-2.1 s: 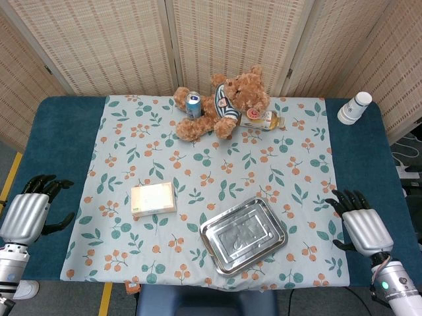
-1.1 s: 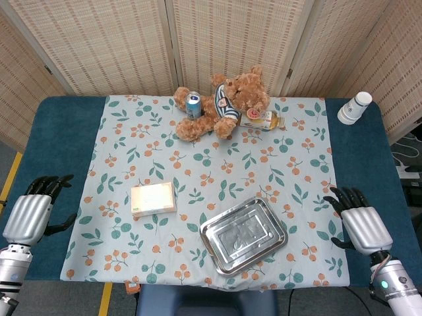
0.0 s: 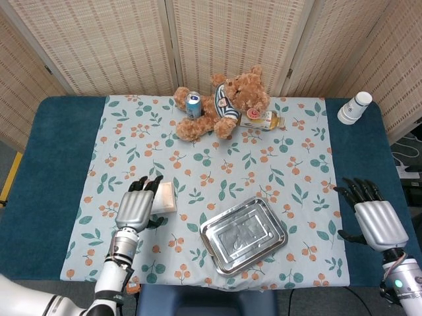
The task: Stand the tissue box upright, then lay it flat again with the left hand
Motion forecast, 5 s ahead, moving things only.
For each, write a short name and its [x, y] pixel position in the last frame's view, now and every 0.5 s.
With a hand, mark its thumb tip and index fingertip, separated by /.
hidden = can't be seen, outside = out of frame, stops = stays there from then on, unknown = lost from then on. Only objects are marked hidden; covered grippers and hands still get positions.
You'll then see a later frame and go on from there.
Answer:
cream tissue box: [154, 199] [154, 199] [154, 199] [154, 199] [154, 200] [158, 199] [174, 183] [172, 170] [158, 173] [155, 180] [153, 183]
left robot hand: [164, 218]/[163, 176] [173, 217]/[172, 177] [177, 214]/[177, 176] [175, 211]/[177, 174] [167, 211]/[169, 175] [171, 209]/[171, 178] [184, 194]/[180, 162] [178, 178]/[164, 150] [162, 181]/[145, 156] [160, 188]/[142, 162] [159, 192]/[137, 163]

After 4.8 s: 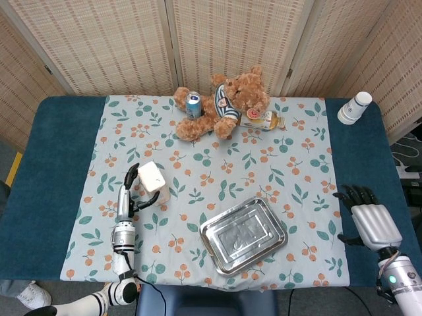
cream tissue box: [154, 182] [153, 183] [153, 184] [153, 184] [153, 184] [153, 184] [153, 184] [153, 184] [153, 184] [154, 183] [165, 170]
left robot hand: [159, 191]/[139, 163] [159, 195]/[135, 163] [147, 197]/[119, 160] [138, 191]/[112, 149] [147, 197]/[136, 152] [158, 199]/[154, 154] [163, 199]/[159, 155] [160, 197]/[155, 155] [157, 195]/[152, 154] [157, 193]/[153, 158] [165, 180]/[158, 152]

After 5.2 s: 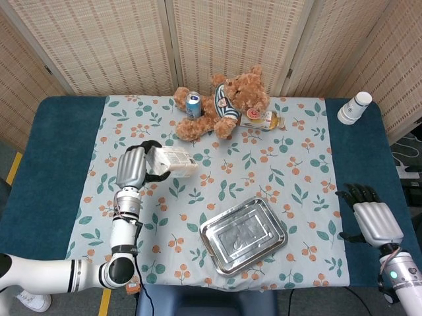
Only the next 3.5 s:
cream tissue box: [172, 162] [164, 162] [159, 171] [160, 179] [158, 184] [157, 188] stops
left robot hand: [169, 172]/[162, 146] [158, 175]/[146, 152] [152, 185]/[139, 164] [153, 192]/[141, 171] [152, 197]/[136, 173] [152, 201]/[130, 169] [142, 193]/[120, 159] [125, 181]/[104, 147]

